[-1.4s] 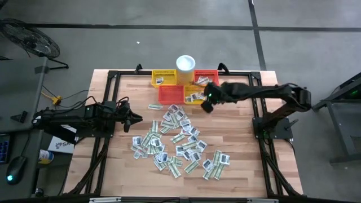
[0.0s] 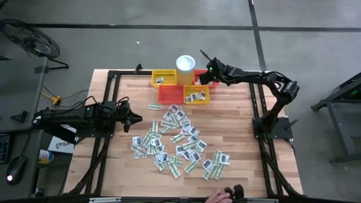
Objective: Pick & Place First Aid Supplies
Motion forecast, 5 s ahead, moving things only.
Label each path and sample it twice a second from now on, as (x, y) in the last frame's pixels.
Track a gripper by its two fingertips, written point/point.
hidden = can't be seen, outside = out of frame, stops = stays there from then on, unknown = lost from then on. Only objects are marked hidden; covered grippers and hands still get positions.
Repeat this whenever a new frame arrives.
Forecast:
blue-white wipe packet: (193, 131) (193, 131) (193, 131) (193, 131) (193, 131) (193, 131) (193, 131) (193, 131) hidden hidden (197, 96)
robot's right gripper: (208, 76)/(212, 75) (199, 97)/(201, 93) (198, 118)/(199, 114) (200, 130)/(199, 125) (197, 133)/(198, 129) (197, 133)/(199, 130) (198, 134)/(199, 132) (198, 133)/(198, 133) (199, 114)/(199, 113) (206, 95)/(206, 95) (205, 92)/(205, 92)

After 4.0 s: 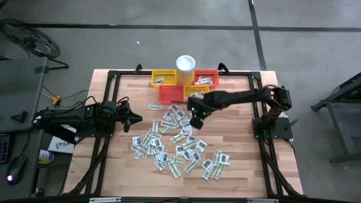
green-white bandage strip: (217, 158) (217, 158) (217, 158) (217, 158) (217, 158) (217, 158) (217, 158) (217, 158) (217, 158) (216, 155) (209, 136)
robot's right gripper: (199, 114)/(199, 113) (206, 95)/(206, 95) (205, 92)/(205, 92) (204, 94)/(203, 91) (209, 107)/(210, 102) (220, 135)/(221, 130) (220, 150)/(221, 145) (218, 153)/(219, 147) (219, 152)/(220, 149) (219, 149)/(219, 149) (213, 132)/(213, 132)

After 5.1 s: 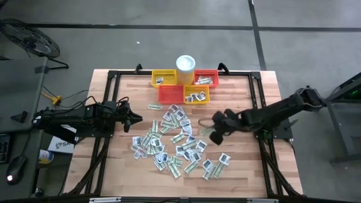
green-white bandage strip: (208, 131) (206, 113) (204, 96) (202, 82) stops
robot's right gripper: (212, 126)/(212, 126) (216, 92)/(216, 92) (214, 76)/(214, 76) (209, 73)/(209, 73) (207, 76)/(208, 76) (209, 78)/(214, 76) (218, 112)/(222, 108) (226, 145)/(229, 141) (229, 156)/(234, 154) (227, 160)/(231, 157) (229, 159)/(230, 158)

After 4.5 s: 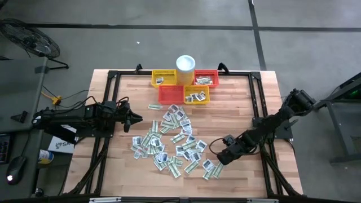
robot's right gripper: (227, 160)/(231, 157) (229, 159)/(230, 158) (226, 157)/(226, 157) (216, 140)/(216, 140) (207, 106)/(207, 106) (200, 91)/(200, 91) (203, 92)/(203, 91) (201, 96)/(205, 93) (206, 114)/(208, 110) (210, 136)/(211, 132) (206, 146)/(208, 141)

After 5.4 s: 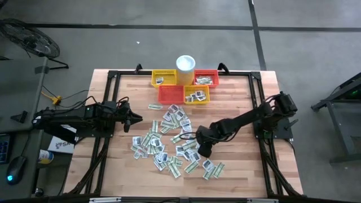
blue-white wipe packet: (201, 145) hidden hidden hidden hidden hidden hidden hidden hidden (199, 94) (199, 94)
robot's right gripper: (203, 146)/(205, 141) (203, 147)/(206, 142) (206, 145)/(206, 145) (204, 136)/(204, 136) (202, 109)/(202, 109) (200, 92)/(200, 92) (202, 93)/(202, 93) (201, 95)/(204, 94) (202, 121)/(204, 118) (207, 145)/(206, 141) (211, 159)/(212, 155)

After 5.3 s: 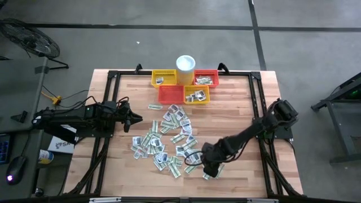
robot's right gripper: (212, 164)/(214, 159) (209, 164)/(212, 159) (210, 161)/(211, 159) (210, 157)/(210, 157) (208, 139)/(208, 139) (203, 112)/(203, 112) (199, 96)/(199, 96) (199, 94)/(200, 94) (199, 102)/(203, 101) (213, 131)/(215, 128) (224, 156)/(226, 152)

